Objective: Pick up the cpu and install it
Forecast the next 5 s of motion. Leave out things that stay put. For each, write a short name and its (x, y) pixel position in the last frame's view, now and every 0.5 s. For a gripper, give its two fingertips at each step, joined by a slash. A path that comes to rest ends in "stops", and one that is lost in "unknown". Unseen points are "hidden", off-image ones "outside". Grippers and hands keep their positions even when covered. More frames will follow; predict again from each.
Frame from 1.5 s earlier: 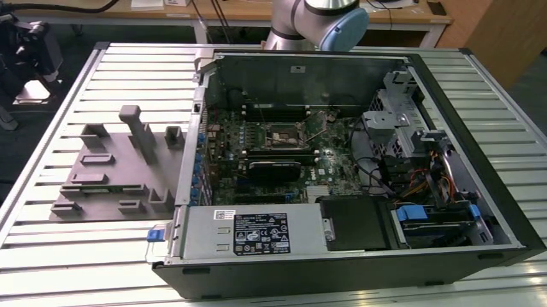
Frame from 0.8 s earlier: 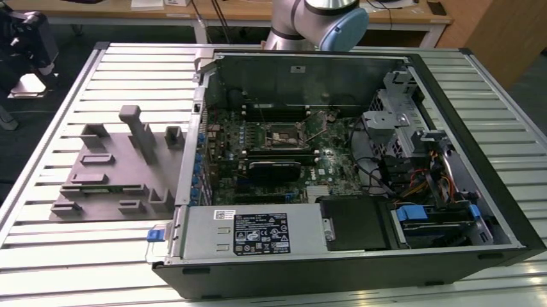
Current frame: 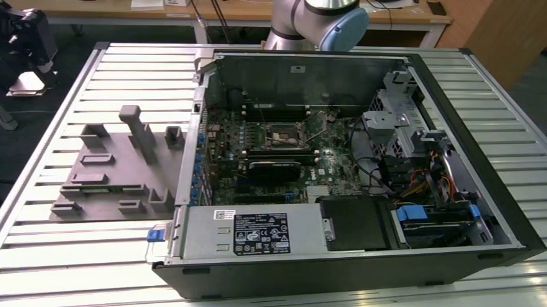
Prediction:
silver square CPU: (26, 84) (32, 84) (37, 84) (44, 84) (49, 84) (55, 84) (59, 84) (63, 84) (66, 84) (68, 84) (71, 84)
gripper: (53, 84)/(21, 84) (57, 84)/(25, 84) (63, 84)/(31, 84) (69, 84)/(37, 84) (74, 84)/(43, 84) (79, 83)/(48, 84) (84, 83)/(52, 84) (87, 83)/(56, 84) (90, 83)/(59, 84) (93, 83)/(61, 84) (95, 83)/(64, 84)

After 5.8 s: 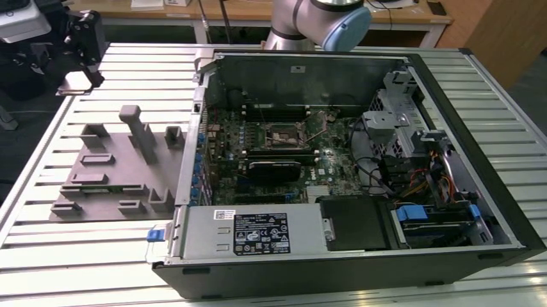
silver square CPU: (75, 84) (79, 83) (82, 83) (86, 83) (90, 83) (94, 83) (99, 83) (106, 83) (113, 83) (120, 83) (128, 83)
gripper: (98, 83)/(67, 84) (101, 83)/(70, 84) (105, 83)/(74, 84) (108, 83)/(77, 84) (112, 83)/(81, 84) (116, 83)/(85, 84) (120, 83)/(89, 84) (126, 83)/(95, 84) (133, 83)/(102, 84) (141, 83)/(110, 84) (149, 83)/(119, 84)

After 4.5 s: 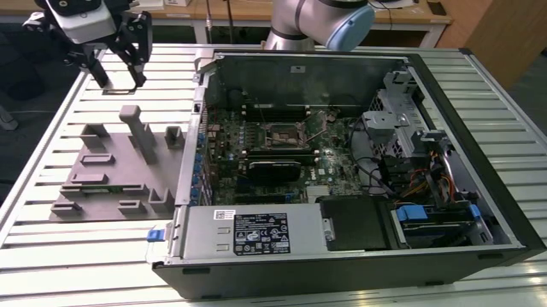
silver square CPU: (120, 83) (128, 83) (137, 83) (147, 83) (156, 83) (164, 82) (173, 82) (181, 82) (191, 82) (200, 82) (209, 83)
gripper: (141, 83)/(110, 84) (149, 83)/(119, 84) (158, 83)/(128, 84) (167, 83)/(136, 84) (176, 83)/(145, 84) (184, 83)/(154, 84) (192, 83)/(162, 84) (200, 83)/(170, 84) (208, 83)/(178, 84) (216, 83)/(186, 84) (225, 84)/(195, 85)

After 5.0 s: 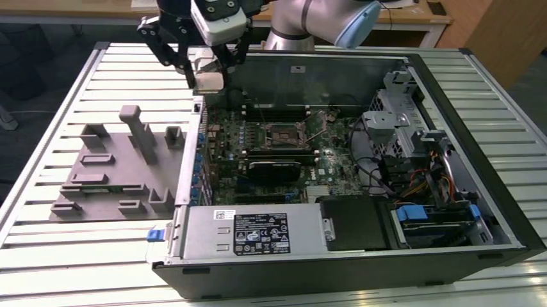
silver square CPU: (209, 83) (216, 84) (227, 87) (238, 89) (248, 90) (256, 93) (265, 96) (270, 98) (273, 101) (275, 102) (278, 103)
gripper: (225, 84)/(195, 85) (233, 87)/(204, 87) (243, 88)/(214, 89) (253, 90)/(224, 91) (262, 92)/(234, 93) (272, 94)/(244, 95) (280, 97)/(252, 98) (284, 100)/(257, 100) (287, 102)/(260, 102) (289, 103)/(263, 104) (291, 104)/(265, 104)

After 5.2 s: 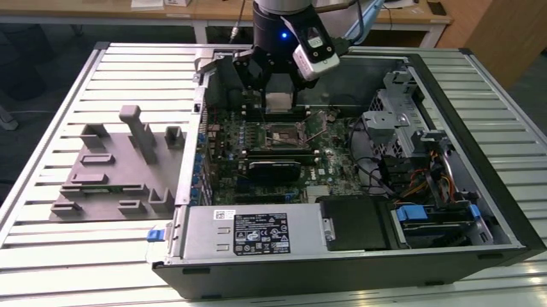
silver square CPU: (279, 103) (279, 104) (280, 104) (280, 105) (280, 107) (282, 108) (283, 110) (285, 111) stops
gripper: (291, 104)/(266, 104) (292, 104)/(267, 104) (292, 105)/(268, 105) (292, 106)/(268, 107) (292, 107)/(269, 108) (293, 108)/(270, 108) (295, 109)/(272, 110) (297, 113)/(275, 114) stops

